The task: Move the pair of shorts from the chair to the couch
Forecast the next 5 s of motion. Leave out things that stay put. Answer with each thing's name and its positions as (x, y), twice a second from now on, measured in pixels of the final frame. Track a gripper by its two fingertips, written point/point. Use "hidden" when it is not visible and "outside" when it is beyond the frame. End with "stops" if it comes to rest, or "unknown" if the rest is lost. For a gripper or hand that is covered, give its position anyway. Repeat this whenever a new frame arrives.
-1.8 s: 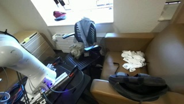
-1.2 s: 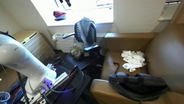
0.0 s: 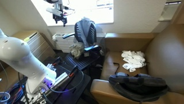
gripper: (64, 26)/(57, 24) (65, 32)/(58, 30) (65, 41)/(59, 39) (68, 46)/(65, 45) (70, 46)/(67, 45) (73, 50)/(72, 48) (75, 50)/(73, 49) (77, 51)/(74, 51) (77, 50)/(72, 50) stops

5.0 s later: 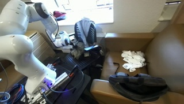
khaki shorts: (78, 50) (78, 50) (78, 50) (79, 49) (78, 46) (75, 43) (76, 42) (79, 43) (82, 43) (85, 41) (88, 42)
gripper: (76, 49)/(71, 49) (77, 50)/(72, 51) (75, 51)/(73, 51) (75, 50)/(74, 50) (74, 39)/(74, 39) (67, 29)/(67, 29) (67, 25)/(67, 25) (69, 24)/(69, 24) (72, 23)/(72, 22) (79, 23)/(79, 23) (84, 26)/(84, 25)

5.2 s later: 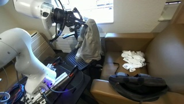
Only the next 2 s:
khaki shorts: (89, 43) (103, 52) (111, 51) (119, 49) (124, 48)
gripper: (88, 25)/(89, 25) (94, 29)/(94, 28) (110, 32)/(110, 31) (115, 33)/(116, 32) (132, 20)/(133, 19)

